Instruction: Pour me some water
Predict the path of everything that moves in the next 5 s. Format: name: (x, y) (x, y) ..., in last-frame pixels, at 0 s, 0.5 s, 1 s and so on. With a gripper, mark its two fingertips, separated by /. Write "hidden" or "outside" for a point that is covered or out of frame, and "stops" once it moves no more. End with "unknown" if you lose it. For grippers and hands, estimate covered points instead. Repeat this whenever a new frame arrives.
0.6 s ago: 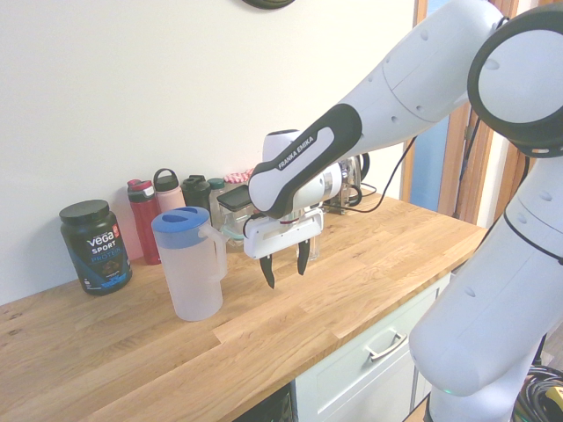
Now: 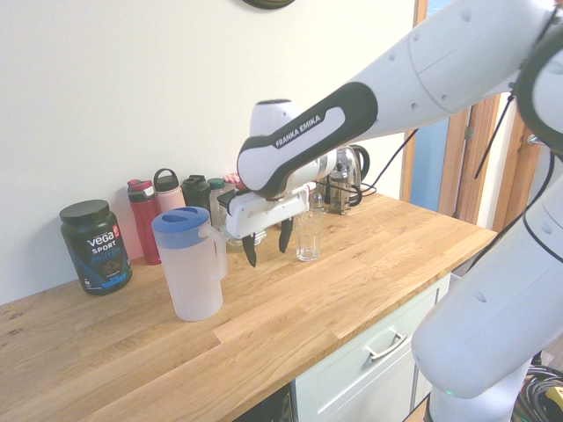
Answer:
translucent pitcher with blue lid: (190, 263) (190, 263) (190, 263) (190, 263) (190, 263) (197, 243) (204, 224) (242, 189) (323, 152) (343, 169) (343, 198)
robot gripper: (254, 267)/(282, 253) (227, 266)/(255, 248) (200, 264)/(227, 244) (204, 261)/(227, 243) (206, 263)/(221, 247) (216, 239)/(227, 227) (226, 215)/(234, 207) (268, 175)/(272, 171) (350, 134)/(351, 131) (367, 152)/(364, 148) (360, 181)/(357, 177)

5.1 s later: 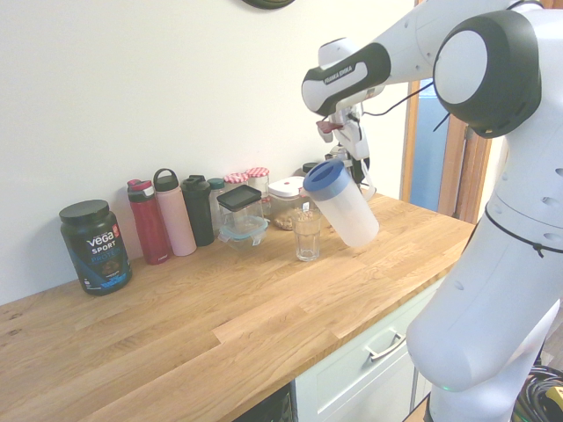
translucent pitcher with blue lid: (342, 202) (339, 203) (338, 200) (341, 194) (343, 191) (339, 187) (325, 175) (290, 163) (240, 164) (185, 211) (180, 252)
robot gripper: (359, 185)/(356, 181) (357, 189)/(355, 185) (355, 186)/(352, 182) (355, 178)/(353, 175) (359, 176)/(357, 172) (358, 173)/(357, 170) (342, 160)/(344, 156) (307, 147)/(310, 143) (258, 151)/(264, 147) (199, 213)/(206, 207) (190, 254)/(210, 243)

